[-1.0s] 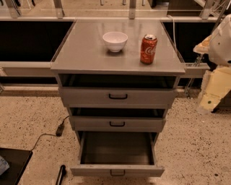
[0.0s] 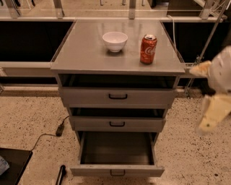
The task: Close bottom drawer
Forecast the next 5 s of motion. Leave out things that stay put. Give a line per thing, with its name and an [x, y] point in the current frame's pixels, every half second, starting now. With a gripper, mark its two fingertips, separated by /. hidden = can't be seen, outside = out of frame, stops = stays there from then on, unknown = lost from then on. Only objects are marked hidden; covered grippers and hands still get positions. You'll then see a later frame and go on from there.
robot gripper with yellow fingers: [190, 71]/[201, 133] [187, 97]/[198, 152] [184, 123]/[194, 172] [173, 145]/[184, 184] [148, 158]/[159, 184] [146, 161]/[155, 184] [142, 167]/[151, 184] [138, 175]/[146, 184] [134, 182]/[142, 184] [152, 177]/[152, 184] [160, 170]/[154, 184]

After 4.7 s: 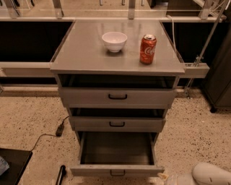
gray drawer with black handle: [117, 153] [117, 153] [117, 153] [117, 153] [117, 153] [117, 153] [117, 153] [117, 146] [117, 139] [117, 138] [117, 135]
robot gripper with yellow fingers: [158, 175]/[155, 184] [162, 167]/[154, 184] [158, 166]/[151, 184] [151, 168]/[147, 184] [141, 173]/[138, 184] [132, 177]/[131, 184] [132, 175]/[131, 184] [128, 166]/[125, 182] [124, 158]/[120, 178] [125, 156]/[121, 175] [128, 150]/[122, 165]

